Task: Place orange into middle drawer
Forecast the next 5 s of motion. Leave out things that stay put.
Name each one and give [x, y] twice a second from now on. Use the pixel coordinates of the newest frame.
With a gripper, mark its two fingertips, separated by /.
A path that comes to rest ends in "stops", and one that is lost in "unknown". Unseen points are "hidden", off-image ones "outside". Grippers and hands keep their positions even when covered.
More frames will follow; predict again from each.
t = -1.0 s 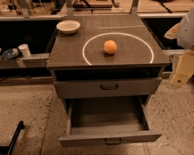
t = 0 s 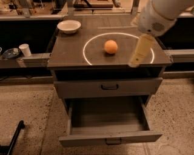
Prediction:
orange: [110, 47] [110, 47] [110, 47] [110, 47] [110, 47] [110, 47] [110, 48] [110, 49] [111, 49] [110, 62] [109, 72]
robot gripper with yellow fingers: [132, 65]/[132, 24] [110, 54]/[113, 19] [98, 52]/[104, 24] [96, 54]/[103, 28] [98, 55]/[106, 31] [100, 56]/[109, 35] [103, 55]/[109, 41] [104, 55]/[109, 44] [105, 57]/[109, 43] [104, 71]/[109, 55] [102, 81]/[106, 65]

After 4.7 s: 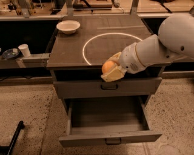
orange: [109, 68] [108, 74] [110, 86] [114, 95] [113, 98] [112, 99] [111, 107] [110, 114] [110, 117] [108, 118] [108, 119]
robot gripper with yellow fingers: [103, 78]/[108, 61] [102, 83]/[106, 66] [104, 93]/[107, 79] [107, 102]/[110, 89] [107, 104]/[110, 92] [106, 106]/[109, 93] [106, 113]/[108, 101] [106, 120]/[108, 109] [105, 123]/[108, 111] [104, 123]/[106, 112] [104, 124]/[107, 111]

